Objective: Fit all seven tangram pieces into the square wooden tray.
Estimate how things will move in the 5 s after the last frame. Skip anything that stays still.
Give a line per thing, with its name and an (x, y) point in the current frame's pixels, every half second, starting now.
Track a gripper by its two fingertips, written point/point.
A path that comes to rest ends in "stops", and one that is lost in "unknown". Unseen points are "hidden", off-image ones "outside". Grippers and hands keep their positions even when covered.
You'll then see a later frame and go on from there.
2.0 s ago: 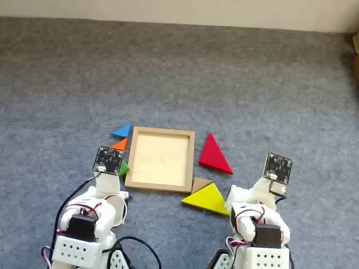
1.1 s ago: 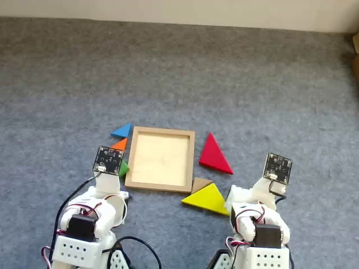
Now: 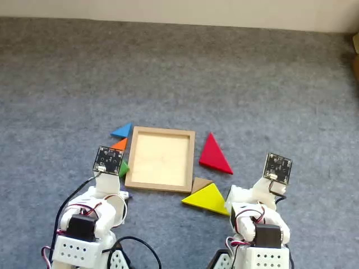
right gripper: (252, 197)/(257, 198) (254, 196)/(258, 197) (255, 195)/(260, 196) (259, 188)/(264, 190) (264, 181)/(268, 182) (263, 171)/(268, 172) (243, 154)/(249, 154) (225, 149)/(233, 147) (207, 151)/(219, 147) (203, 153)/(226, 145) (204, 156)/(228, 147)

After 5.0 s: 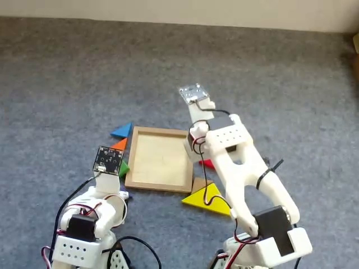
large red triangle: (214, 156) hidden hidden (214, 156) (216, 157) (218, 153) (211, 149) (197, 155) (183, 155) (181, 158) (182, 161)
right gripper: (204, 156)/(228, 147) (203, 164)/(227, 154) (202, 164)/(226, 155) (202, 161)/(224, 154) (205, 160)/(223, 154) (207, 156)/(225, 150) (200, 151)/(217, 146) (187, 154)/(205, 153) (173, 153)/(191, 155) (171, 156)/(189, 157) (171, 158)/(190, 160)

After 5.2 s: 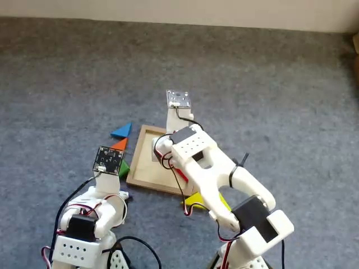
large red triangle: (183, 162) (183, 162) (182, 161) (182, 162) (183, 166) (184, 170) stops
right gripper: (171, 159)/(191, 160) (171, 155)/(192, 156) (176, 150)/(188, 148) (185, 150)/(190, 149) (188, 154)/(193, 154) (193, 157)/(197, 156) (207, 172)/(211, 170) (211, 194)/(221, 189) (206, 206)/(220, 191) (202, 211)/(215, 188) (200, 211)/(211, 186)

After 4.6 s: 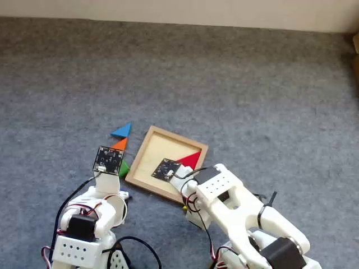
large yellow triangle: (210, 202) (210, 202) (209, 204) (207, 203) (198, 194) (197, 193) (197, 193) (197, 193) (195, 186) (191, 179) (187, 177)
right gripper: (201, 211)/(214, 188) (200, 211)/(211, 186) (201, 212)/(210, 188) (200, 210)/(207, 188) (194, 202)/(202, 180) (192, 201)/(202, 179) (192, 201)/(203, 180) (192, 201)/(202, 180) (190, 194)/(201, 173) (186, 187)/(198, 167) (182, 184)/(193, 165)

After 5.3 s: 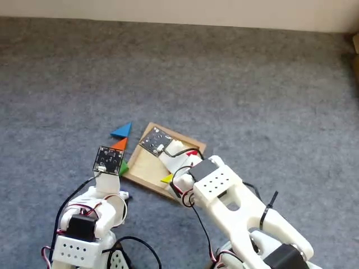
large yellow triangle: (187, 177) (181, 170) (171, 169) (160, 169) (160, 169) (160, 169) (160, 171) (160, 172) (159, 175) stops
right gripper: (180, 184)/(191, 165) (174, 177)/(185, 158) (164, 176)/(176, 155) (158, 175)/(171, 154) (170, 168)/(182, 153) (179, 162)/(190, 153) (180, 163)/(188, 156) (181, 164)/(186, 160) (180, 168)/(184, 165) (188, 166)/(192, 163) (196, 160)/(200, 158)

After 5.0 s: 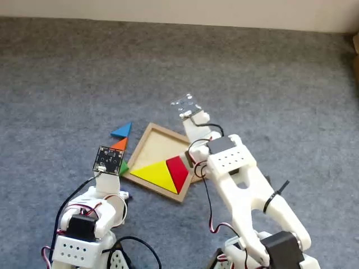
small brown triangle: (200, 175) (200, 175) (200, 175) (200, 175) (200, 175) (207, 194) hidden hidden hidden hidden hidden
right gripper: (196, 160)/(200, 158) (195, 165)/(199, 163) (191, 154)/(195, 152) (194, 161)/(198, 159) (197, 169)/(201, 166) (201, 187)/(205, 185) (201, 191)/(206, 186) (201, 196)/(208, 186) (201, 200)/(209, 187) stops

